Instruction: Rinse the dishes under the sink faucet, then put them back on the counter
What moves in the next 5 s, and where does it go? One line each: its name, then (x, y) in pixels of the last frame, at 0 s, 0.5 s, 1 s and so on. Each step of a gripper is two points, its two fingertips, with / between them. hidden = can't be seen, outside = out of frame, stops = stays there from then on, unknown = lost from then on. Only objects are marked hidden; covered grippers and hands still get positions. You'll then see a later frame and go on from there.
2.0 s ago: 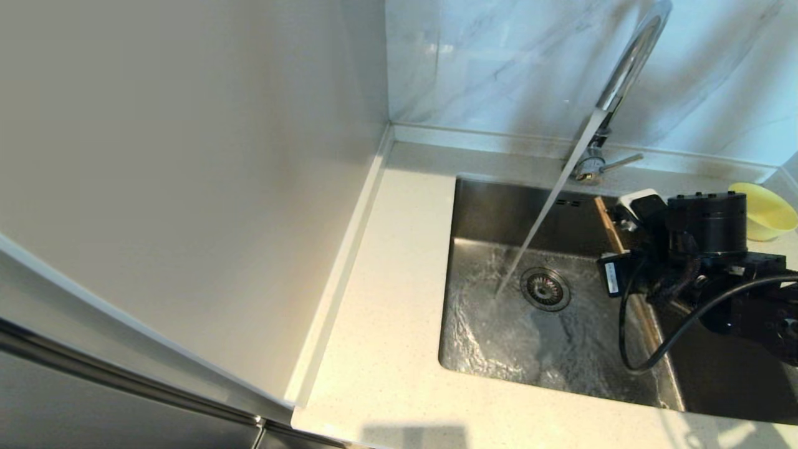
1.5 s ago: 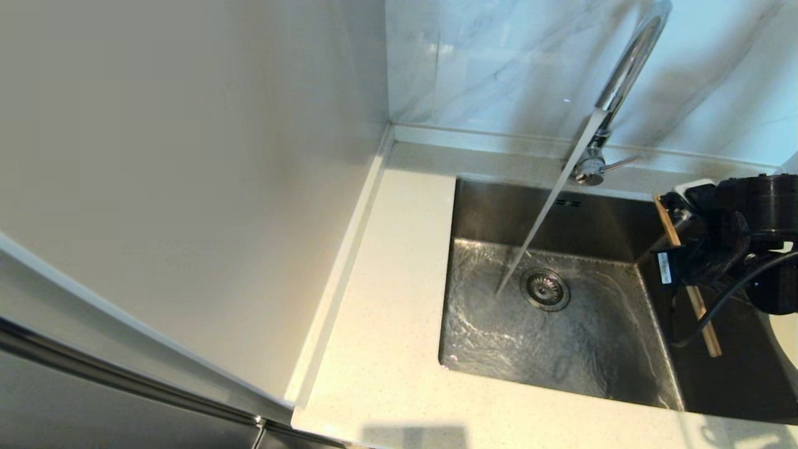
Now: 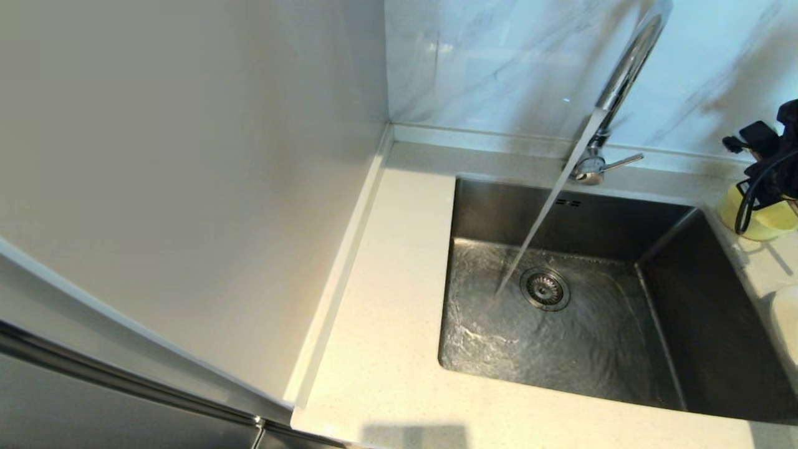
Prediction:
wooden chopsticks: (779, 191) (777, 196) (773, 200) (770, 205) (769, 210) (770, 215) (769, 218) stops
robot's right gripper: (769, 189)/(778, 186) (768, 197)/(776, 194) (765, 200)/(774, 197) (762, 204)/(770, 201) (750, 210)/(777, 199) (743, 208)/(794, 188) (740, 207)/outside (738, 200)/outside (744, 200)/outside (747, 195)/outside (748, 192)/outside

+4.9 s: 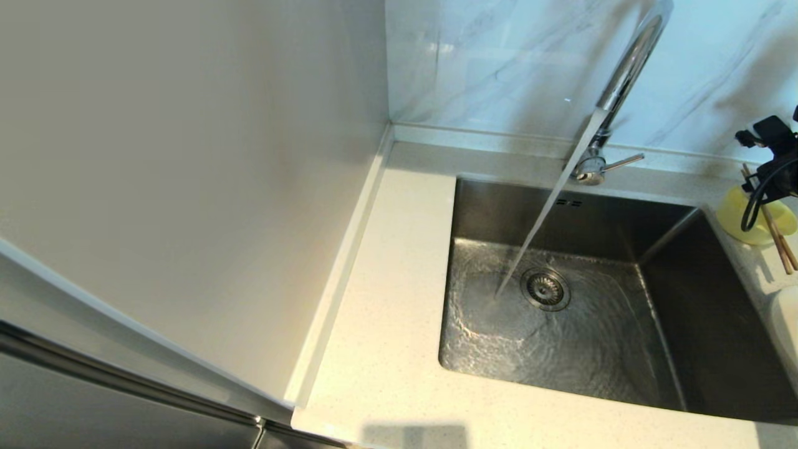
robot's right gripper: (748, 192)/outside (741, 194)/outside (738, 192)/outside (732, 179)/outside (788, 240)/outside (797, 385)/outside (778, 386)/outside (765, 378)/outside (789, 381)/outside outside outside

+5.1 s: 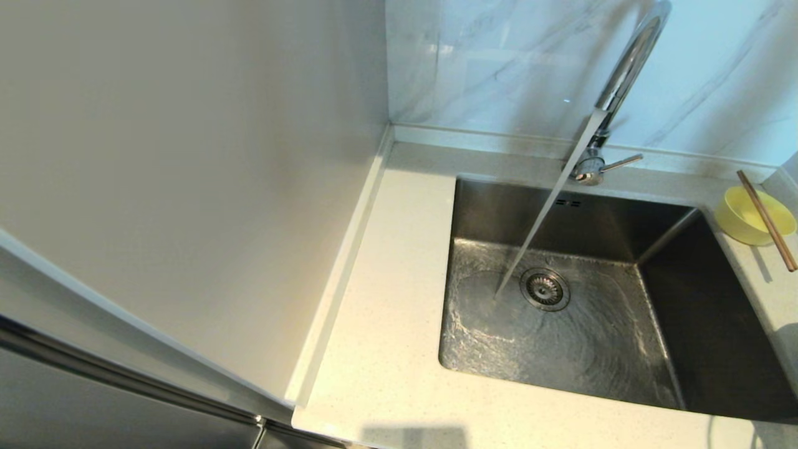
white plate: hidden (756, 331) (670, 283) (613, 250) (584, 238) (566, 233) (558, 232) (551, 236) (571, 252) (626, 264) (709, 240)
robot's right gripper: outside (752, 366)/(755, 365) (650, 301)/(653, 300) (595, 252)/(597, 252) (569, 246)/(570, 246) (555, 239)/(557, 239) (545, 237)/(547, 237) (535, 240)/(536, 240) (546, 256)/(548, 256) (599, 264)/(602, 264) (678, 269)/(680, 269)

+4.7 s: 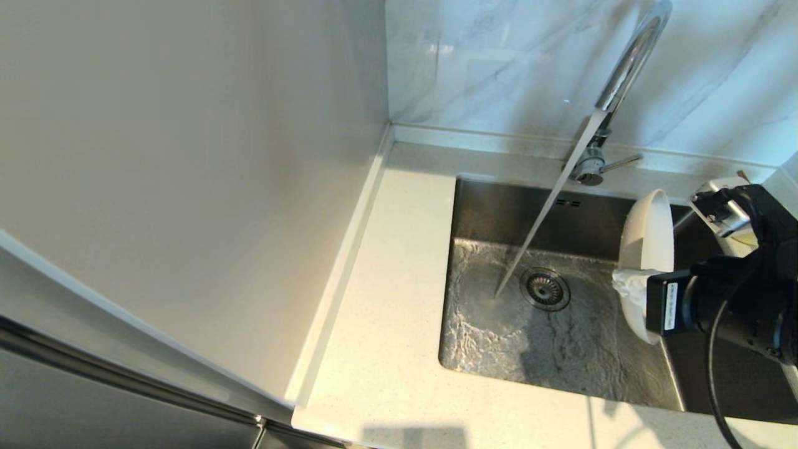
white plate: (647, 266) (739, 227) (702, 241) (600, 256) (534, 247) (535, 234) (547, 233) (586, 237) (616, 226) (660, 261) (714, 233)
robot's right gripper: (618, 274)/(621, 274) (696, 258)/(699, 258) (668, 280)/(671, 279) (577, 328)/(579, 326) (521, 303)/(522, 301) (513, 281)/(515, 279) (526, 277)/(528, 275) (557, 277)/(559, 275) (587, 231)/(589, 231) (632, 252)/(634, 253) (669, 239)/(671, 239)

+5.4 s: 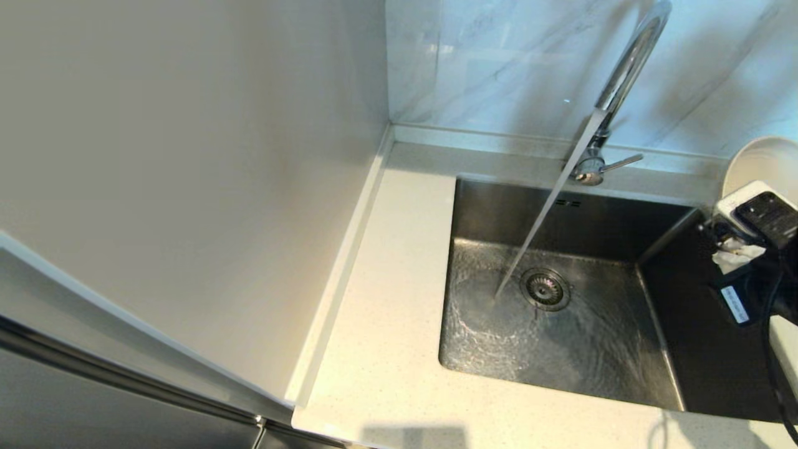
white plate: (774, 200) (796, 277) hidden hidden (797, 345) stops
robot's right gripper: (720, 257)/(723, 256) (779, 347)/(782, 345) outside outside (785, 409)/(788, 408) (786, 386)/(789, 386) (787, 386)/outside (764, 362)/outside (760, 310)/outside (701, 232)/(703, 232) (653, 196)/(654, 196)

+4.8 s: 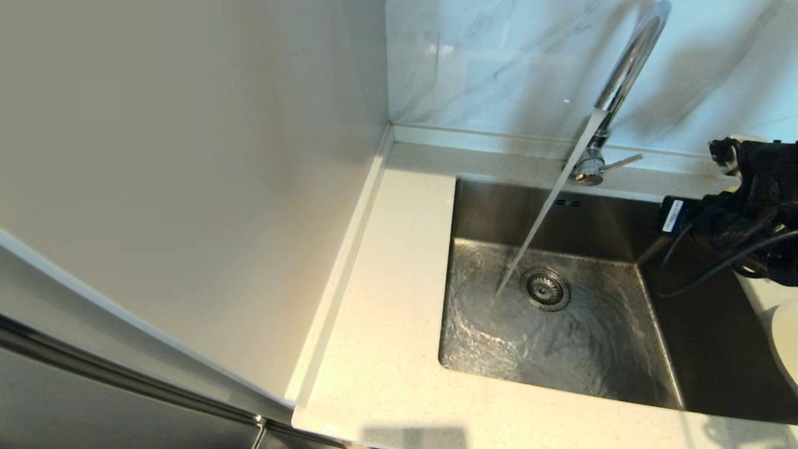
robot's right gripper: (667, 212)/(669, 212) (638, 186)/(640, 187) (624, 182)/(625, 183) (619, 177)/(621, 178) (625, 166)/(627, 167) (633, 167)/(634, 167) (671, 189)/(672, 189) (783, 238)/(786, 238) outside outside outside

